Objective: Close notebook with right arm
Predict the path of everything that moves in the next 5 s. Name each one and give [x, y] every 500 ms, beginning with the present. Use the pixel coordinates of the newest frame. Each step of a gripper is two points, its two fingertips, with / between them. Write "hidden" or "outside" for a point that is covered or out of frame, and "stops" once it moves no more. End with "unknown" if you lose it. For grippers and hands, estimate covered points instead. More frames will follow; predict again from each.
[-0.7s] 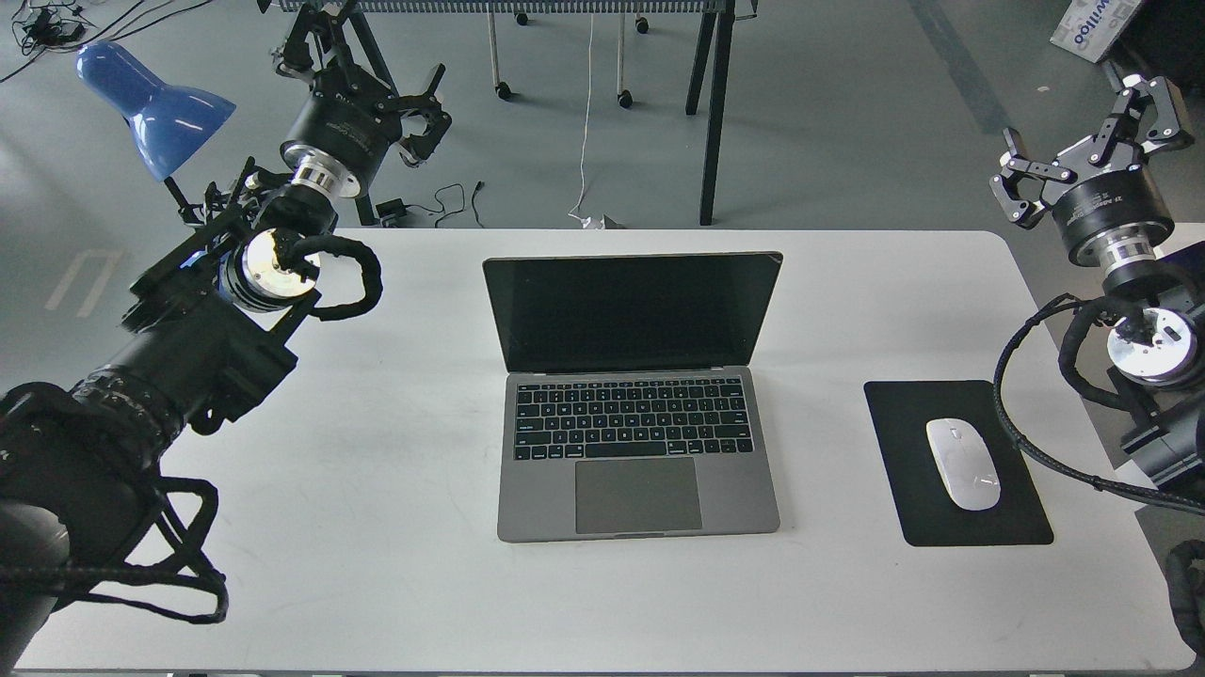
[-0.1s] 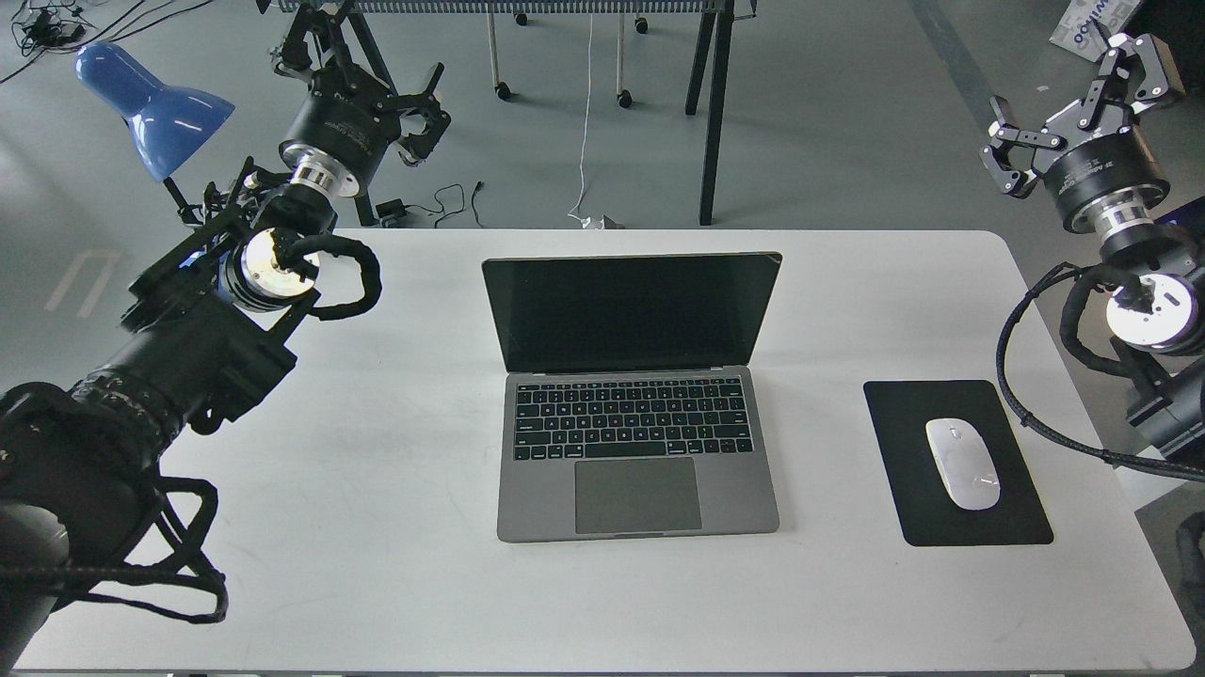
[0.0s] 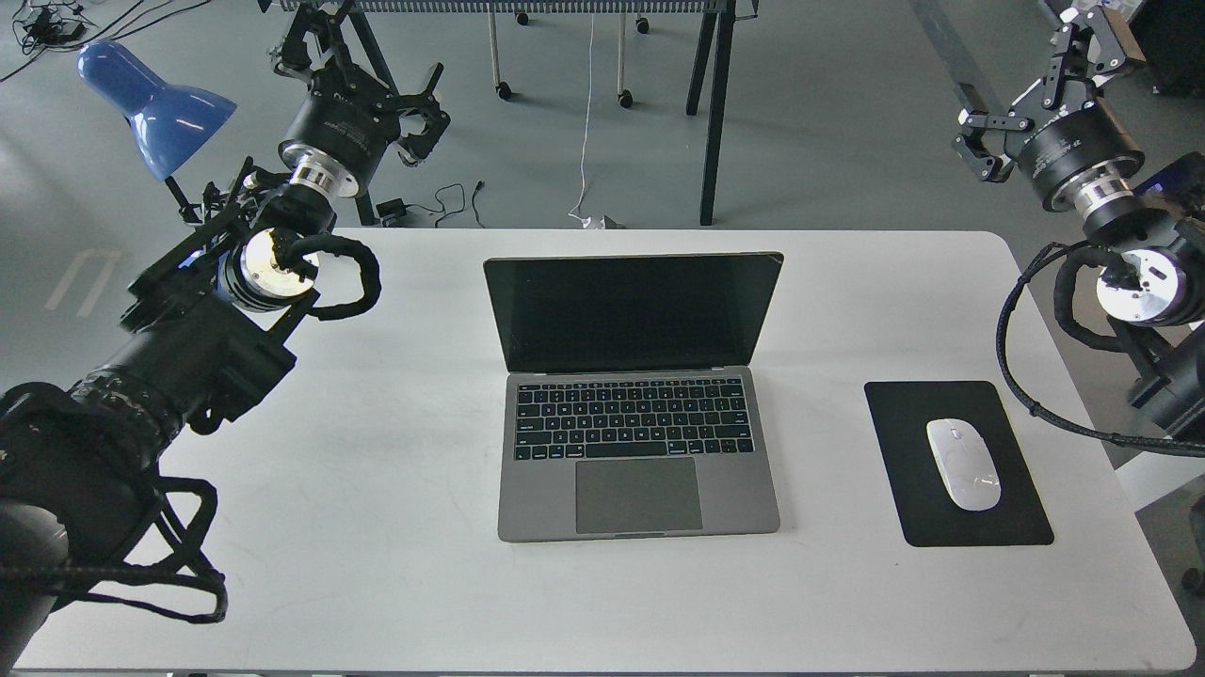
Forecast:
grey laptop: [635, 397] [635, 397] [635, 399] [636, 426] [636, 450] stops
robot's right gripper: outside/[964, 78] [853, 57]/[841, 137] [736, 143]/[754, 209] [679, 234]/[711, 289] [708, 293]/[743, 342] [693, 338]/[734, 376] [688, 382]/[733, 416] [690, 412]/[735, 446] [693, 425]/[736, 459] [691, 405]/[732, 441] [877, 38]/[865, 116]

